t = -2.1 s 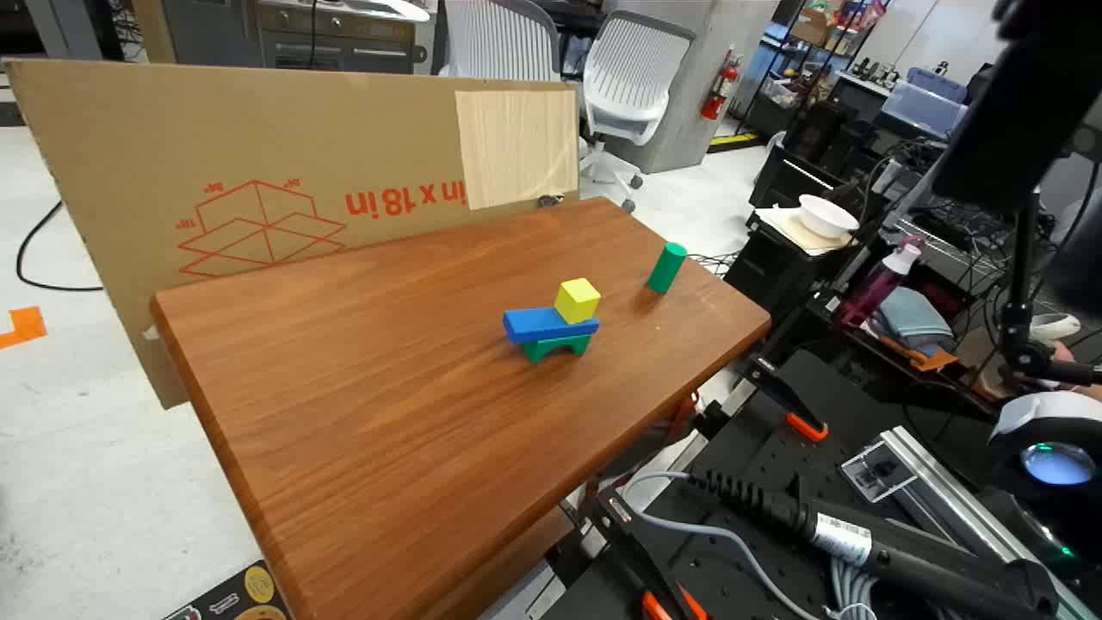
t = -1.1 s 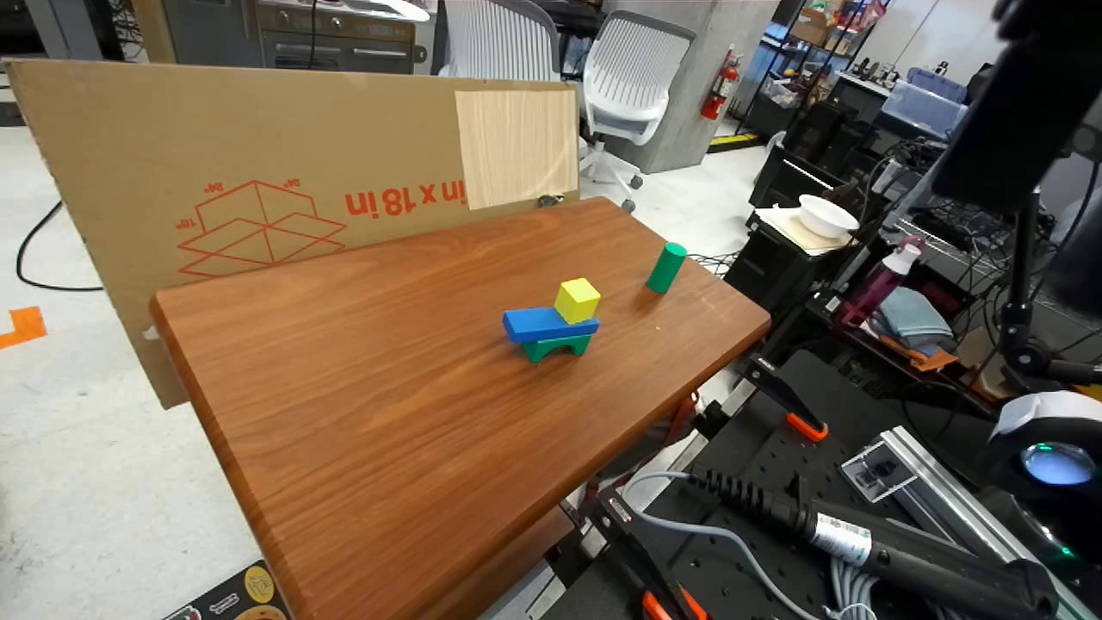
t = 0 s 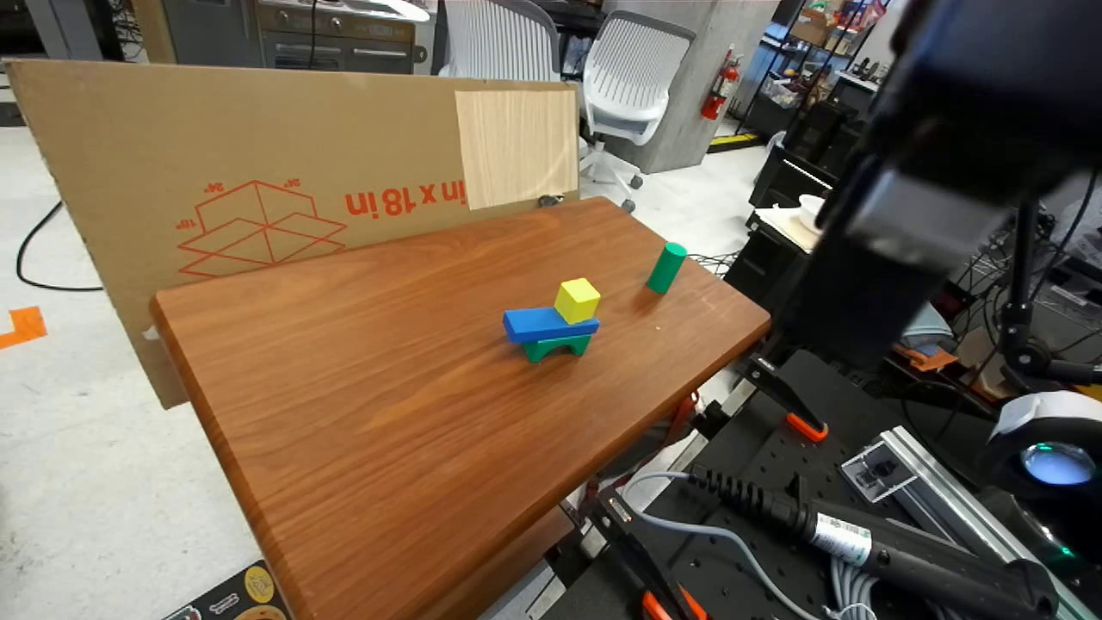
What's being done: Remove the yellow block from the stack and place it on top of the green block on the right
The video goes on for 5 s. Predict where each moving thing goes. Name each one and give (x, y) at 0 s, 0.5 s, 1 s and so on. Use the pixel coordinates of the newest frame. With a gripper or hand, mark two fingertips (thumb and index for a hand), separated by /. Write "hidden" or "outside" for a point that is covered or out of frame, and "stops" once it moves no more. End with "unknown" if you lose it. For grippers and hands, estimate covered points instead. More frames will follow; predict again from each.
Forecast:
yellow cube block: (577, 301) (577, 301) (577, 301) (577, 301) (577, 301) (577, 301) (576, 301) (574, 301) (573, 258) (616, 222) (680, 207)
gripper: (845, 231)/(829, 330) (675, 261)/(588, 316) (639, 284)/(552, 324) (634, 253)/(551, 278) (630, 267)/(552, 289) (606, 283)/(528, 304) (590, 291)/(530, 307) (579, 299)/(552, 306) (569, 261)/(541, 265) (625, 205)/(599, 207) (687, 210)/(663, 212)

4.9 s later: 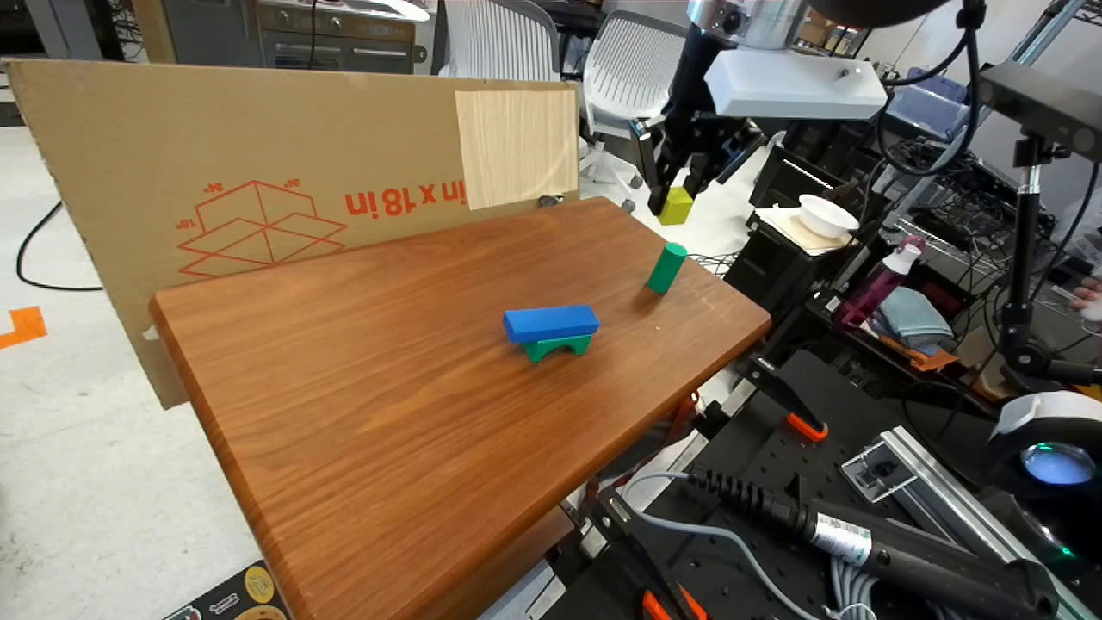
yellow cube block: (675, 205) (713, 219) (713, 227) (706, 239) (698, 243) (688, 233) (684, 234) (687, 239) stops
operator's hand: (1093, 276)/(1080, 289) (1074, 283)/(1053, 293) (1066, 286)/(1040, 294) (1064, 280)/(1039, 290) (1061, 278)/(1038, 289) (1059, 281)/(1036, 291) (1056, 281)/(1034, 292) (1061, 280)/(1037, 290) outside outside outside
gripper: (680, 207)/(655, 209) (721, 222)/(697, 224) (718, 230)/(695, 231) (714, 248)/(691, 248) (698, 243)/(676, 243) (688, 229)/(666, 229) (688, 237)/(666, 237) (700, 235)/(658, 236) (708, 229)/(648, 231) (667, 201)/(605, 206) (629, 223)/(562, 232)

